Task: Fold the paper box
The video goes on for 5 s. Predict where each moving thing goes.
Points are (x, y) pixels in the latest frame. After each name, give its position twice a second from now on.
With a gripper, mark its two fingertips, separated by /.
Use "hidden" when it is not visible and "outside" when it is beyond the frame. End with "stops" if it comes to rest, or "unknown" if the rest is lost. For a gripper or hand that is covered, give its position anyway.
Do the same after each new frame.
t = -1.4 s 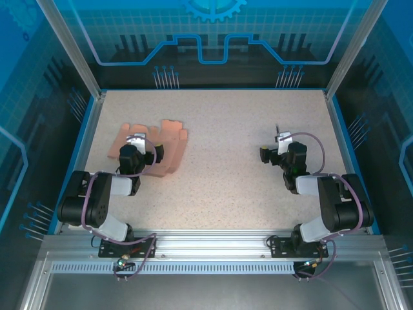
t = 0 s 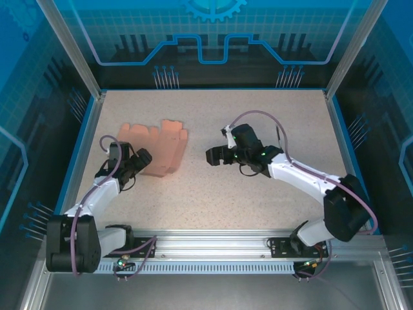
salmon paper box blank: (152, 147) (152, 147) (154, 147) (158, 149) (158, 149) (156, 149) (183, 152) (199, 156) (199, 157) (201, 156) (203, 155)
robot's left gripper: (130, 168)/(146, 156) (137, 172)/(145, 165) (152, 168)/(156, 164) (170, 173)/(176, 169) (158, 166)/(170, 159) (155, 165)/(168, 159) (152, 158)/(168, 152) (171, 141)/(186, 143) (181, 123)/(194, 132) (190, 127)/(193, 130) (194, 128)/(194, 128)
robot's right gripper: (209, 155)/(228, 150) (202, 156)/(220, 151) (199, 159)/(216, 155) (201, 152)/(214, 151) (190, 150)/(200, 150) (188, 150)/(191, 150) (216, 148)/(216, 148) (235, 152)/(235, 152) (234, 151)/(234, 151) (232, 150)/(232, 150) (232, 147)/(235, 144)

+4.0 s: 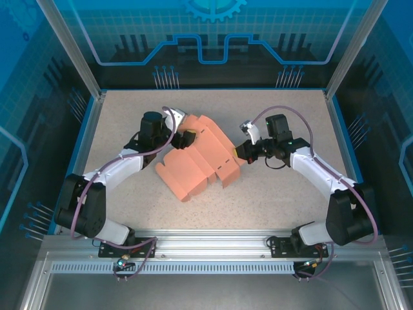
salmon paper box blank: (199, 157) (201, 156) (203, 155) (206, 153) (208, 152) (209, 151) (209, 153) (209, 154) (210, 151) (208, 152) (206, 154)
robot's left gripper: (180, 123)/(194, 132) (190, 127)/(193, 130) (194, 128)/(194, 128) stops
robot's right gripper: (234, 151)/(234, 151) (232, 150)/(232, 150) (232, 147)/(235, 144) (230, 135)/(237, 123) (229, 132)/(232, 124) (231, 132)/(232, 127) (231, 130)/(231, 129) (235, 137)/(235, 137) (236, 137)/(236, 137) (237, 136)/(237, 135) (233, 132)/(234, 132)

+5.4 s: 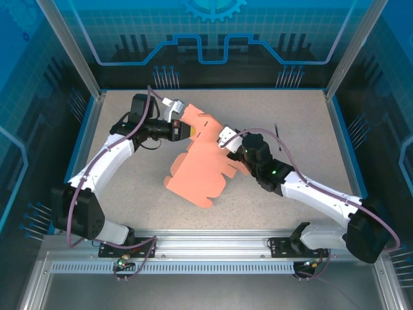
salmon paper box blank: (206, 156) (206, 156) (209, 159) (213, 168) (217, 167) stops
robot's left gripper: (195, 131)/(195, 131) (195, 132)/(195, 132) (197, 134)/(197, 134) (188, 128)/(193, 128) (195, 148)/(202, 150) (214, 174)/(218, 176) (222, 173)/(225, 174) (224, 171)/(226, 172) (225, 168)/(227, 169) stops
robot's right gripper: (231, 133)/(232, 133) (231, 133)/(231, 133) (234, 139)/(234, 138) (234, 151)/(234, 151) (240, 149)/(241, 149) (242, 150)/(243, 150) (243, 149)/(243, 149) (243, 149)/(243, 149) (237, 152)/(237, 152) (228, 157)/(228, 157) (233, 153)/(234, 153)

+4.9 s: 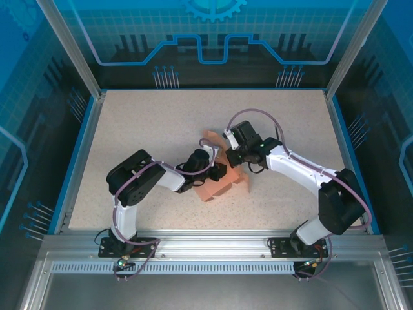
robot's left gripper: (224, 168)/(226, 168) (222, 166)/(226, 168) (212, 161)/(218, 163) (200, 153)/(209, 155) (200, 154)/(209, 158) (205, 154)/(210, 157) (218, 161)/(221, 163) (214, 154)/(220, 158) (201, 136)/(210, 139) (210, 131)/(217, 134) (214, 137)/(219, 140)
robot's right gripper: (231, 154)/(231, 154) (241, 150)/(241, 150) (243, 147)/(243, 147) (240, 149)/(241, 149) (241, 148)/(241, 148) (240, 147)/(240, 147) (240, 148)/(240, 147) (239, 147)/(239, 147) (236, 147)/(236, 147) stops

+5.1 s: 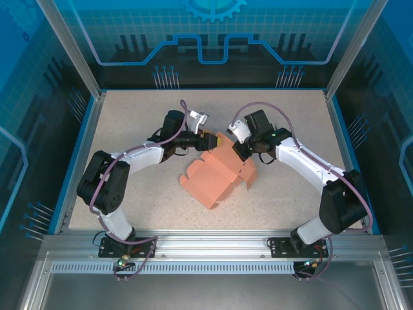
robot's left gripper: (215, 138)/(221, 141) (217, 140)/(223, 142) (203, 136)/(210, 139) (180, 135)/(190, 136) (173, 139)/(183, 139) (173, 141)/(183, 140) (172, 134)/(180, 132) (179, 133)/(187, 130) (182, 134)/(190, 132) (183, 134)/(191, 132) (184, 137)/(192, 135)
robot's right gripper: (236, 148)/(236, 148) (235, 148)/(235, 148) (235, 148)/(236, 148) (231, 145)/(232, 145) (230, 144)/(231, 144) (228, 141)/(229, 141) (229, 142)/(229, 142) (232, 143)/(232, 143) stops

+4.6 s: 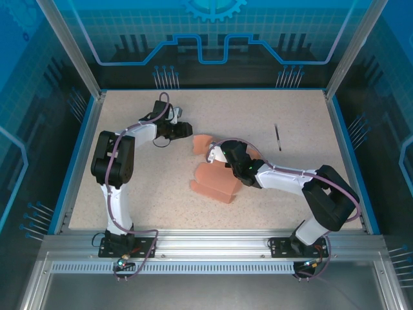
robot's left gripper: (183, 135)/(191, 133) (184, 137)/(192, 135) (186, 138)/(194, 137) (191, 147)/(198, 146) (195, 148)/(203, 148) (196, 152)/(203, 152) (201, 154)/(208, 155) (202, 154)/(209, 156) (204, 150)/(211, 153) (206, 148)/(212, 151) (201, 146)/(207, 149)

